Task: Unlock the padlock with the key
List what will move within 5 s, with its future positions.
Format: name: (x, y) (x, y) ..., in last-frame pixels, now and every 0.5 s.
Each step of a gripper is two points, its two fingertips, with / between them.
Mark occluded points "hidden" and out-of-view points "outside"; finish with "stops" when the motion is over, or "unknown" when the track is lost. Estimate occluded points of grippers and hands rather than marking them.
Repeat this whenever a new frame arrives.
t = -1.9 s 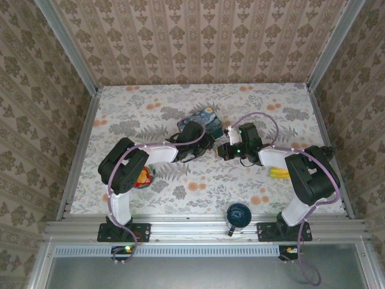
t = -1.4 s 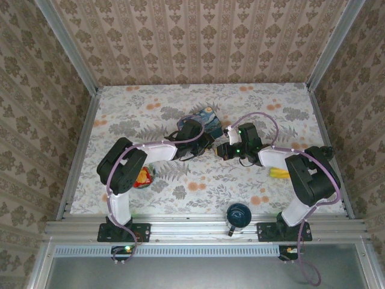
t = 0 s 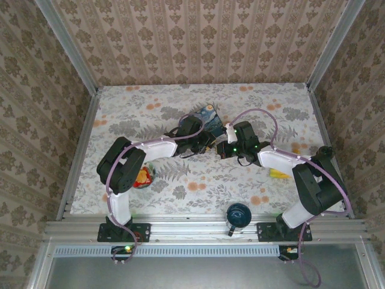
small silver key: (215, 148) (215, 145) hidden hidden hidden hidden (227, 133) (222, 129) (220, 127) stops
robot's left gripper: (211, 146)/(215, 142) (211, 147)/(214, 143) (212, 146)/(215, 142) (211, 145)/(215, 141) (210, 147)/(216, 140) (203, 152)/(212, 144) (190, 134)/(198, 130) (205, 127)/(210, 127) (212, 125)/(214, 124) (215, 122)/(215, 122) (217, 121)/(217, 121)
robot's right gripper: (218, 148)/(218, 148) (218, 145)/(218, 145) (220, 145)/(220, 145) (229, 151)/(229, 151) (231, 149)/(231, 149) (232, 145)/(232, 145) (229, 134)/(230, 134) (223, 125)/(223, 125) stops

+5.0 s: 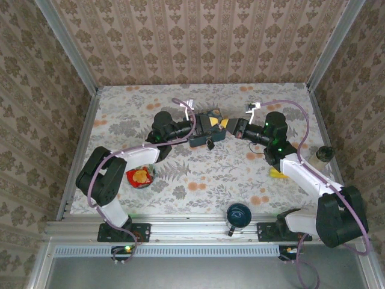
small silver key: (220, 125) (219, 127) (217, 126) (216, 126) (216, 126) (215, 125) (215, 124) (215, 124) (215, 126) (234, 141) (242, 149)
robot's left gripper: (217, 121)/(217, 121) (216, 123)/(216, 123) (213, 121)/(213, 121) (214, 121)/(214, 121) (214, 121)/(214, 121) (214, 121)/(214, 121) (213, 119)/(213, 119) (213, 118)/(213, 118) (203, 121)/(209, 119) (206, 134)/(218, 133) (203, 146)/(216, 145)
robot's right gripper: (222, 122)/(222, 122) (221, 124)/(225, 125) (221, 127)/(223, 127) (219, 127)/(220, 127) (217, 128)/(218, 128) (216, 126)/(217, 126) (216, 126)/(217, 126) (216, 126)/(217, 126) (220, 131)/(220, 131) (238, 145)/(239, 145) (244, 152)/(244, 152)

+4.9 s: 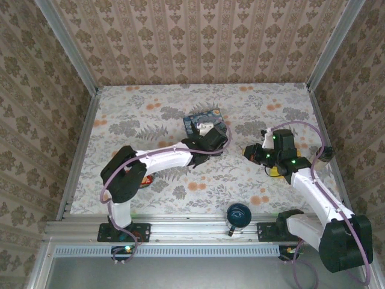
small silver key: (242, 149) (242, 149) (242, 148) (241, 146) (241, 145) (241, 145) (241, 144) (241, 144) (238, 155) (230, 156) (228, 154)
robot's left gripper: (204, 144)/(217, 144) (203, 146)/(216, 145) (202, 141)/(215, 139) (202, 141)/(213, 140) (203, 140)/(213, 139) (203, 141)/(212, 140) (207, 136)/(214, 136) (207, 136)/(212, 135) (212, 144)/(218, 142) (218, 148)/(223, 145) (221, 148)/(225, 145)
robot's right gripper: (244, 151)/(244, 152) (245, 152)/(245, 152) (244, 151)/(245, 151) (244, 149)/(244, 149) (244, 149)/(244, 149) (243, 148)/(244, 148) (243, 148)/(243, 148) (243, 148)/(243, 148) (240, 158)/(240, 158) (231, 161)/(231, 161) (230, 157)/(231, 157)

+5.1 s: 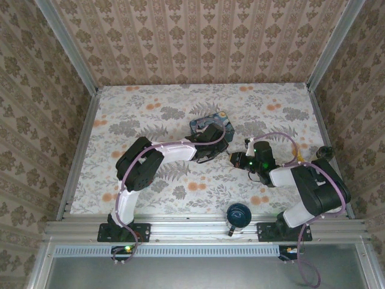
robot's right gripper: (230, 157)/(231, 157) (230, 156)/(230, 156) (230, 156)/(230, 156) (230, 157)/(231, 157) (231, 156)/(231, 156) (232, 154)/(232, 154) (231, 154)/(231, 154) (230, 152)/(230, 152) (230, 151)/(230, 151) (237, 152)/(237, 152) (237, 155)/(237, 155)

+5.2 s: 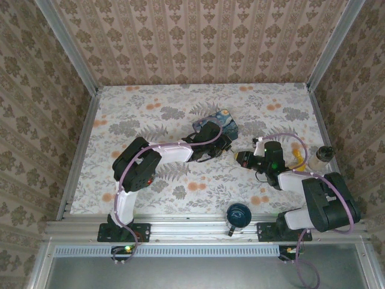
small silver key: (233, 152) (233, 152) (232, 152) (232, 151) (232, 150) (232, 149) (231, 149) (230, 148) (230, 147) (228, 145) (227, 143)
robot's right gripper: (236, 155)/(236, 156) (235, 157)/(235, 157) (234, 156)/(235, 156) (235, 155)/(235, 155) (235, 153)/(235, 153) (234, 152)/(234, 152) (233, 152)/(233, 152) (231, 149)/(231, 149) (231, 149)/(231, 150) (229, 146)/(229, 146) (228, 145)/(229, 145)

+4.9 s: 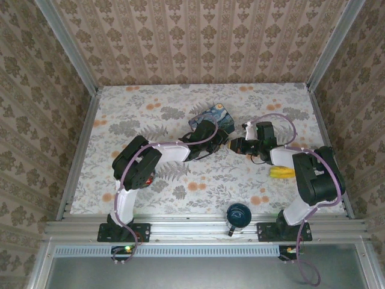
blue Starry Night box: (212, 122) (211, 122) (211, 122) (210, 121) (208, 119) (204, 117) (204, 117) (205, 119) stops
robot's left gripper: (225, 141)/(227, 137) (224, 141)/(227, 137) (225, 140)/(227, 136) (226, 140)/(228, 136) (223, 137)/(226, 133) (221, 135)/(223, 131) (220, 135)/(222, 131) (224, 139)/(229, 131) (228, 148)/(238, 134) (194, 122)/(212, 115) (176, 119)/(197, 119)
robot's right gripper: (228, 144)/(228, 145) (228, 144)/(228, 144) (228, 143)/(228, 144) (229, 144)/(229, 144) (226, 140)/(226, 140) (223, 137)/(223, 137) (224, 137)/(224, 137) (226, 137)/(226, 138) (227, 134)/(226, 141) (229, 131)/(233, 138) (224, 132)/(237, 133)

